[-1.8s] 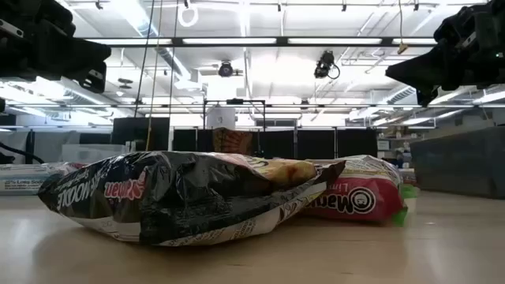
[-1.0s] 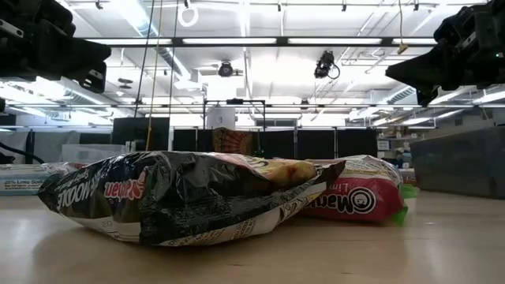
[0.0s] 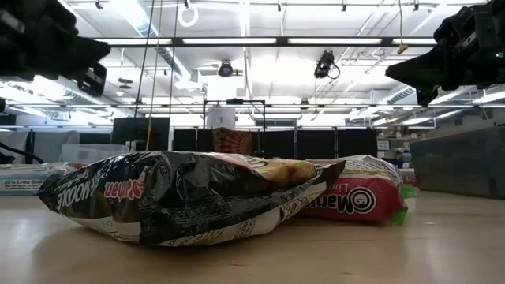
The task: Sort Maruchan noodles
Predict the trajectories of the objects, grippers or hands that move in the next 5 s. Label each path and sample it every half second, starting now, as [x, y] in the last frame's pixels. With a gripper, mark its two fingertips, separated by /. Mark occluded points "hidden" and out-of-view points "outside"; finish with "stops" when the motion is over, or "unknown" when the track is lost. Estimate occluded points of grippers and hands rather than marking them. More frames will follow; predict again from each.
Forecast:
black ramen packet: [104, 174] [104, 174] [104, 174] [104, 174] [104, 174] [105, 163] [105, 152] [108, 129] [113, 76] [107, 91] [116, 115]
robot's left gripper: [111, 49]/[109, 47] [133, 52]/[133, 51] [125, 62]/[125, 62] [115, 119]/[132, 124] [102, 156]/[123, 168] [93, 163]/[110, 180] [105, 170]/[106, 171] [128, 81]/[129, 81] [114, 45]/[114, 45] [115, 66]/[115, 66] [130, 91]/[130, 91]
robot's right gripper: [386, 73]/[384, 75] [386, 73]/[384, 75] [386, 73]/[384, 75] [386, 73]/[384, 75] [386, 73]/[384, 75] [386, 73]/[384, 75] [386, 73]/[384, 75] [386, 73]/[384, 75] [386, 73]/[384, 75] [383, 68]/[382, 70] [397, 13]/[396, 17]

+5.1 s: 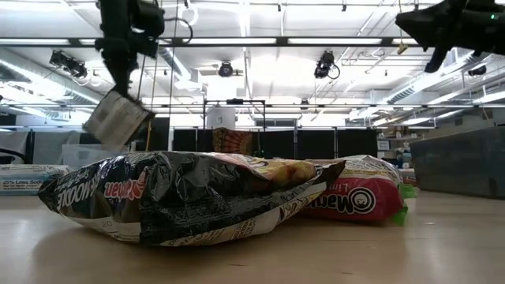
black ramen packet: [186, 198] [186, 198] [186, 198] [186, 198] [186, 198] [186, 198] [186, 198] [186, 198] [186, 198] [186, 198] [150, 195]
black ramen packet: [118, 120] [112, 131] [114, 141] [118, 148] [107, 152] stops
robot's left gripper: [123, 99]/[123, 99] [123, 113]/[123, 113] [129, 116]/[129, 116] [109, 130]/[109, 130] [100, 128]/[100, 128] [95, 129]/[94, 128] [121, 96]/[120, 92] [117, 28]/[111, 8] [104, 8]/outside outside [270, 145]/[259, 149]
robot's right gripper: [394, 17]/[393, 20] [334, 8]/[335, 9] [273, 66]/[277, 68] [263, 99]/[269, 101] [261, 100]/[267, 103] [262, 102]/[267, 105] [266, 100]/[271, 102] [292, 65]/[293, 69] [342, 48]/[339, 55] [434, 53]/[424, 60] [461, 49]/[448, 59]

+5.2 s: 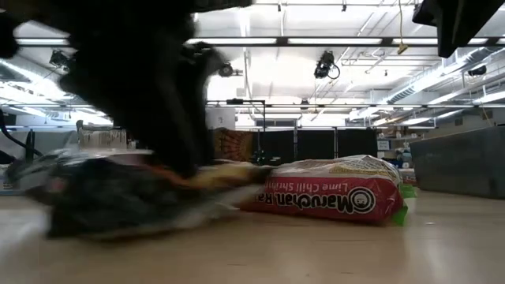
black ramen packet: [133, 194] [112, 191] [93, 188] [84, 188] [76, 185] [76, 185] [80, 184] [88, 184] [84, 186] [114, 89] [153, 31]
pink and green Maruchan packet: hidden hidden [197, 179] [197, 179] [187, 179] [181, 179] stops
robot's left gripper: [205, 155]/[187, 163] [128, 94]/[121, 79] [170, 91]/[182, 81] [122, 175]/[128, 189] [95, 158]/[94, 166] [119, 122]/[119, 122] [124, 139]/[129, 159] [115, 163]/[119, 192] [108, 180]/[108, 183] [139, 51]/[139, 51] outside
robot's right gripper: [457, 50]/[443, 59] [418, 55]/[408, 58] [432, 65]/[412, 67] [441, 67]/[418, 69] [440, 67]/[417, 69] [435, 65]/[417, 69] [438, 65]/[421, 71] [425, 67]/[411, 72] [421, 68]/[408, 73] [407, 62]/[396, 68] [355, 56]/[351, 59]

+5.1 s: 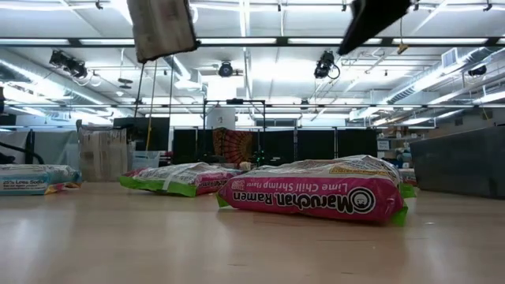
black ramen packet: [161, 22] [142, 63] [123, 105] [110, 139] [110, 150] stops
robot's left gripper: outside [151, 50]/[151, 50] [126, 105]/[126, 105] [118, 124]/[118, 124] [118, 129]/[117, 129] [117, 125]/[114, 125] [141, 99]/[140, 97] [260, 67]/[262, 62] [272, 165]/[283, 157] [272, 182]/[284, 175] [270, 189]/[280, 183]
robot's right gripper: [341, 55]/[337, 56] [282, 60]/[284, 55] [281, 69]/[283, 66] [282, 68]/[287, 65] [285, 67]/[290, 64] [288, 69]/[293, 65] [292, 66]/[296, 63] [343, 46]/[344, 51] [368, 20]/[364, 35] [373, 33]/[365, 48] [358, 35]/[351, 49]

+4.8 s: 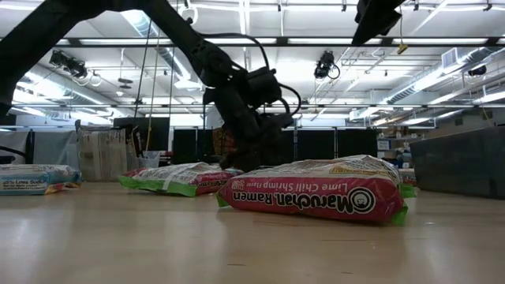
black ramen packet: [272, 174] [273, 169] [205, 110] [144, 90] [137, 126] [133, 145] [133, 153] stops
pink and green Maruchan packet: [181, 179] [181, 179] [171, 177] stops
robot's left gripper: [271, 187]/[284, 180] [269, 183]/[270, 183] [210, 84]/[211, 84] [156, 76]/[156, 76] [150, 112]/[151, 112] [143, 131]/[143, 131] [162, 102]/[167, 98] [267, 90]/[266, 88] [275, 157]/[274, 163] [255, 170]/[255, 178] [254, 154]/[254, 159]
robot's right gripper: [361, 31]/[355, 47] [352, 34]/[347, 45] [339, 40]/[337, 45] [318, 55]/[319, 55] [320, 65]/[320, 67] [319, 80]/[319, 83] [313, 84]/[315, 88] [327, 56]/[330, 60] [361, 48]/[363, 51] [365, 54]/[367, 57] [368, 51]/[370, 57]

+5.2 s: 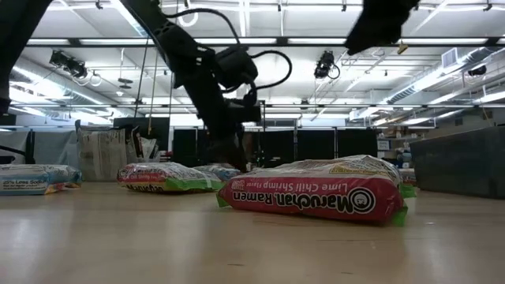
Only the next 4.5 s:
black ramen packet: hidden [256, 176] [256, 175] [233, 153] [203, 126] [174, 108] [147, 126] [133, 134] [124, 140] [124, 145]
robot's left gripper: [247, 163]/[246, 170] [258, 157]/[254, 173] [265, 164]/[262, 178] [268, 168]/[267, 173] [247, 89]/[247, 89] [164, 76]/[164, 76] [134, 103]/[134, 103] [122, 110]/[122, 110] [106, 121]/[105, 121] [112, 132]/[112, 134]
robot's right gripper: [343, 48]/[346, 55] [315, 64]/[322, 69] [313, 70]/[321, 74] [314, 69]/[321, 73] [318, 51]/[324, 59] [308, 56]/[314, 59] [296, 58]/[300, 59] [299, 64]/[302, 65] [276, 73]/[279, 76] [263, 82]/[268, 86]

